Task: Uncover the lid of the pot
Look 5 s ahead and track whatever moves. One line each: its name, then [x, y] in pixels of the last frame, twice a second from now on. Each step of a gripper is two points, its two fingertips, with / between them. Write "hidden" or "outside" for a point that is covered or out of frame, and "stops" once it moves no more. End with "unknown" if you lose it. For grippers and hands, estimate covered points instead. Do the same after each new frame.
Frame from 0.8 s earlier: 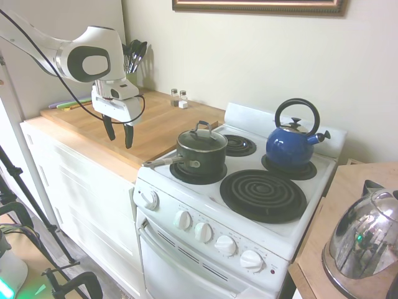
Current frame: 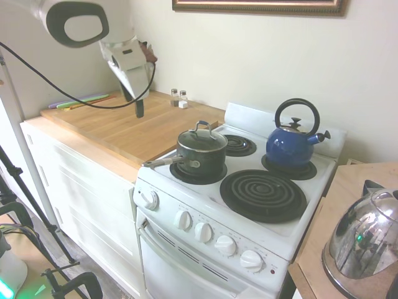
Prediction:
glass pot lid with handle: [202, 138] [202, 138] [202, 138] [202, 138] [202, 138] [201, 135] [165, 90] [148, 98] [139, 108] [143, 116] [146, 119]
robot gripper with black fingers: [129, 102]/[140, 117] [167, 110]/[171, 124] [196, 117]/[196, 130] [200, 121]/[200, 132] [203, 123]/[203, 131] [203, 122]/[203, 126] [163, 77]/[165, 80] [146, 88]/[148, 91] [138, 99]/[140, 101] [142, 107]/[144, 110] [144, 111]/[146, 113]

